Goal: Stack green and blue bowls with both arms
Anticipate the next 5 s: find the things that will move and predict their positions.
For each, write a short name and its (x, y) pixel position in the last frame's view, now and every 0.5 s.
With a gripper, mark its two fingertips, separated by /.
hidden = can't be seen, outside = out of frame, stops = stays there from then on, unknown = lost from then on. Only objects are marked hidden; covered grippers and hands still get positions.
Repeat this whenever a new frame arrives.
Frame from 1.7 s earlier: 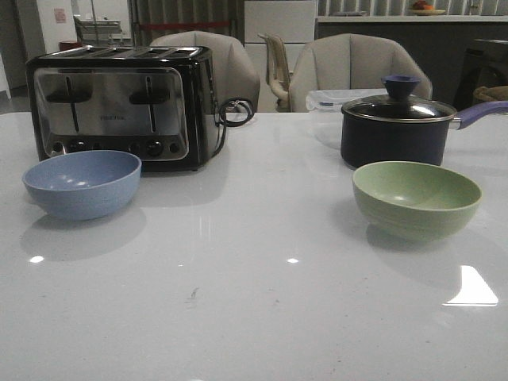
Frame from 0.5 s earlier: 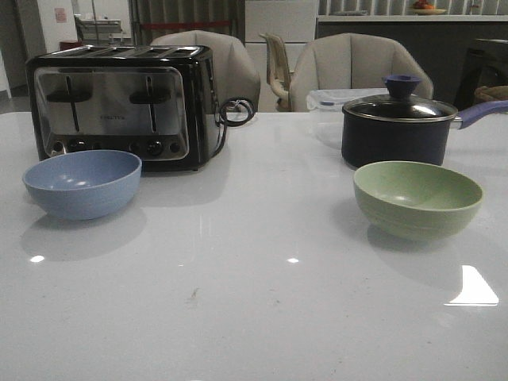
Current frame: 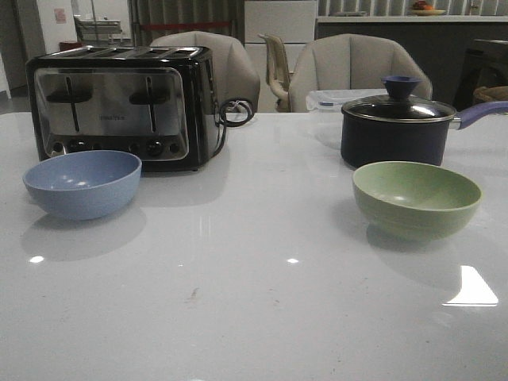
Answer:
green bowl: (418, 201) (418, 201) (418, 201) (418, 201) (418, 201) (416, 201) (402, 193) (338, 176) (246, 214) (245, 221) (245, 229)
robot's right gripper: outside outside outside outside (494, 166)/outside (454, 199)/(486, 202) (460, 203)/(477, 205) (362, 152)/(377, 151) (286, 209)/(301, 207) (272, 175)/(305, 172) (387, 38)/(429, 32)

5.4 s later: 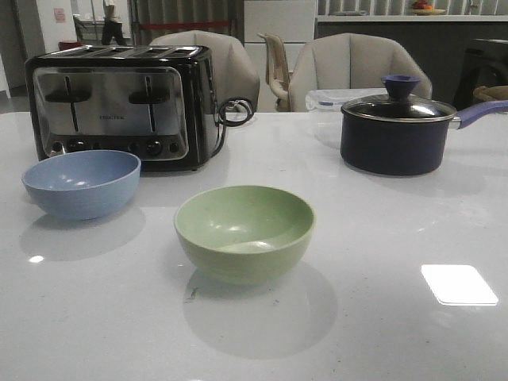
blue bowl: (82, 184) (82, 184) (82, 184) (81, 184) (91, 147) (166, 105) (232, 161) (243, 206) stops
robot's left gripper: outside outside outside/(21, 145) (15, 196)/(56, 195) (30, 183)/(40, 183) (121, 86)/(131, 85) (211, 172)/(220, 173) (195, 171)/(229, 175) (125, 3)/outside outside outside

